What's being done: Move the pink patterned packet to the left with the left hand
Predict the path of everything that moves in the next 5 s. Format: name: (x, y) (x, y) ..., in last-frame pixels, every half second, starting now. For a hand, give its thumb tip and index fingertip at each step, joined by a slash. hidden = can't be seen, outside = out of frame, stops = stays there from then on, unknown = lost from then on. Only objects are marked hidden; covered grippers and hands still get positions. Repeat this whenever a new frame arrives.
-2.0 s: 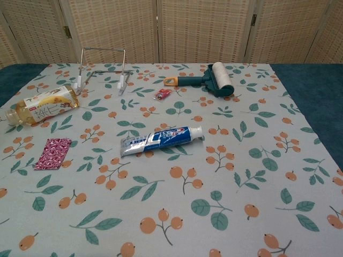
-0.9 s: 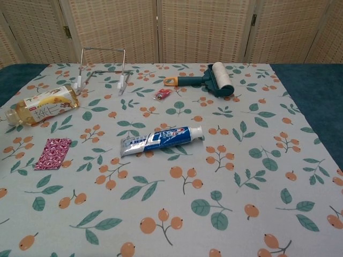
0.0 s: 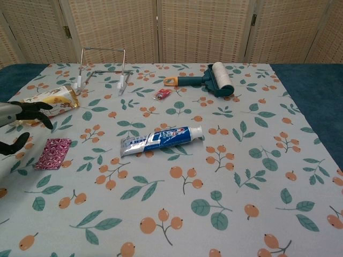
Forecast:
pink patterned packet: (53, 154) (53, 154) (53, 154) (30, 156) (26, 156) (23, 157) (10, 159) (4, 161) (1, 162) (1, 163) (0, 158)
pink patterned packet: (53, 154) (53, 154) (53, 154) (53, 154) (53, 154) (50, 155) (35, 156) (25, 159) (23, 159) (23, 159) (19, 161)
left robot hand: (27, 134)/(51, 128) (37, 142)/(59, 138) (41, 150)/(62, 146) (15, 152)/(34, 150) (15, 149)/(36, 146) (38, 152)/(56, 150) (21, 157)/(39, 154) (4, 161)/(18, 156) outside (0, 166)/(8, 161) (0, 171)/(5, 167)

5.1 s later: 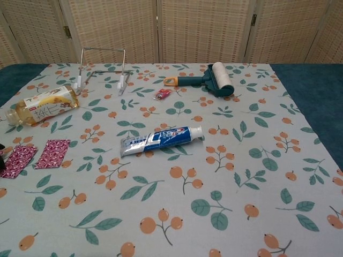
pink patterned packet: (53, 154) (53, 154) (53, 154) (53, 154) (53, 154) (53, 154) (53, 154) (53, 153) (53, 153) (53, 153) (37, 142)
left robot hand: (0, 172)/(4, 169) outside (1, 169)/(14, 146) (10, 166)/(40, 129) (30, 166)/(56, 131) (43, 169)/(65, 135) (46, 170)/(66, 137) (45, 169)/(64, 139) (44, 169)/(63, 139) (43, 169)/(62, 138) (23, 158)/(48, 127)

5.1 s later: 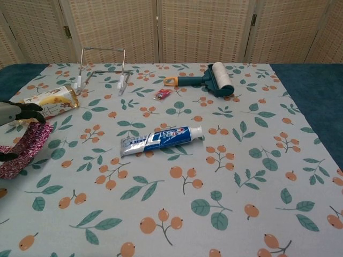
pink patterned packet: (33, 139) (5, 141) (1, 147) (2, 151) stops
left robot hand: (18, 156)/(44, 124) (0, 159)/(14, 125) (0, 167)/(2, 134) outside outside outside outside (0, 172)/(15, 138) (0, 174)/(37, 140) (0, 177)/(35, 145) (0, 177)/(33, 148)

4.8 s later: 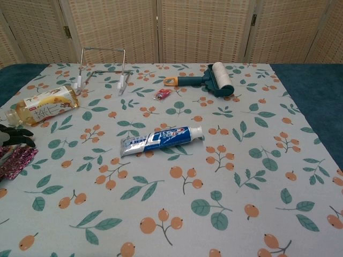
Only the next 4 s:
pink patterned packet: (18, 163) (17, 163) (12, 156) (0, 146) (1, 150) (2, 151) stops
left robot hand: (0, 177)/(34, 147) (0, 177)/(32, 149) outside outside (0, 170)/(1, 139) outside (0, 171)/(1, 141) outside outside

